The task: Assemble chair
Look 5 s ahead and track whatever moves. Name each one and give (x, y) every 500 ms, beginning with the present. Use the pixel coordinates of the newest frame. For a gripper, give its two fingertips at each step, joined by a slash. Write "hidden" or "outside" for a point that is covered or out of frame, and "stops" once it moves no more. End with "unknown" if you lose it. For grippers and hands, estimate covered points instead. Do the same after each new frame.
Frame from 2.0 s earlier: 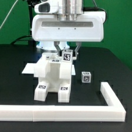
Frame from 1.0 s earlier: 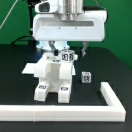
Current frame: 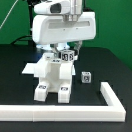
white chair assembly: (55, 75) (54, 75) (54, 75) (55, 75) (55, 75) (55, 75) (55, 75) (55, 76) (56, 76) (56, 76) (57, 76)
white cube nut with markers: (67, 56) (68, 56) (66, 56) (67, 56) (68, 57) (69, 57) (69, 57) (70, 57) stops
gripper: (59, 58)/(73, 55) (62, 57)/(71, 56) (61, 57)/(71, 57) (64, 56)/(72, 57) (58, 55)/(79, 56) (58, 56)/(78, 54) (62, 57)/(75, 54) (64, 56)/(73, 55) (64, 56)/(74, 56) (65, 56)/(74, 56) (67, 55)/(73, 57)

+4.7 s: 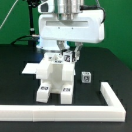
white chair assembly: (57, 76) (58, 76) (58, 76) (58, 76) (58, 76) (59, 76) (60, 75) (61, 74) stops
white cube nut with markers: (70, 57) (71, 57) (71, 57) (71, 57) (71, 57) (71, 57) (72, 57) stops
gripper: (66, 56)/(74, 57) (68, 55)/(73, 57) (63, 55)/(81, 57) (61, 57)/(83, 56) (62, 58)/(81, 57) (67, 57)/(77, 57) (68, 57)/(77, 58) (64, 57)/(82, 58) (64, 52)/(83, 54) (65, 49)/(85, 50) (65, 49)/(85, 50)

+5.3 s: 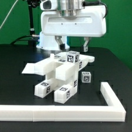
white chair assembly: (61, 74) (61, 74) (61, 74) (61, 74) (61, 74) (62, 75) (63, 77) (64, 80) (62, 82) (61, 83) (58, 83)
white cube nut with markers: (73, 57) (73, 57) (73, 57) (73, 57) (73, 57) (72, 58) (68, 61) (65, 64) (59, 66) (56, 67) (52, 67)
gripper: (64, 50)/(82, 51) (64, 52)/(83, 53) (68, 52)/(87, 54) (68, 53)/(87, 54) (68, 57)/(87, 58) (69, 58)/(85, 59) (70, 59)/(79, 59) (65, 64)/(75, 65) (53, 67)/(63, 68) (53, 68)/(63, 68) (48, 68)/(57, 70)

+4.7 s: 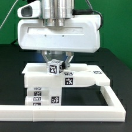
white chair assembly: (60, 83) (56, 83) (55, 83) (56, 83) (57, 83) stops
white cube nut with markers: (55, 67) (49, 68) (48, 67) stops
gripper: (53, 68)/(63, 68) (48, 68)/(55, 70) (50, 67)/(54, 70) (51, 68)/(50, 70) (54, 68)/(50, 71) (67, 53)/(61, 57) (75, 45)/(70, 48) (81, 42)/(83, 46) (79, 42)/(90, 45) (78, 56)/(95, 58) (71, 59)/(91, 59)

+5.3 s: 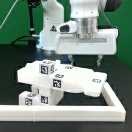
white cube nut with markers: hidden hidden hidden hidden (86, 72) (70, 50) (63, 39) (59, 35) (57, 37) (57, 45) (57, 52)
gripper: (76, 66)/(95, 66) (77, 68)/(95, 69) (75, 75)/(93, 77) (80, 76)/(88, 76) (81, 75)/(88, 76) (64, 47)/(73, 46) (59, 39)/(68, 39) (52, 34)/(63, 34) (52, 36)/(62, 35) (51, 49)/(62, 48) (53, 53)/(63, 53)

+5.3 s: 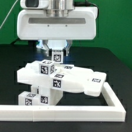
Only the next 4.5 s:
white cube nut with markers: (57, 57) (57, 57) (57, 58) (57, 58) (56, 58) (55, 58) (54, 58) (55, 58) (56, 58) (56, 59)
gripper: (52, 56)/(62, 56) (51, 58)/(62, 58) (45, 58)/(68, 57) (44, 58)/(68, 58) (45, 58)/(64, 58) (49, 58)/(59, 58) (50, 58)/(59, 58) (51, 57)/(59, 59) (54, 57)/(57, 60) (49, 57)/(64, 60)

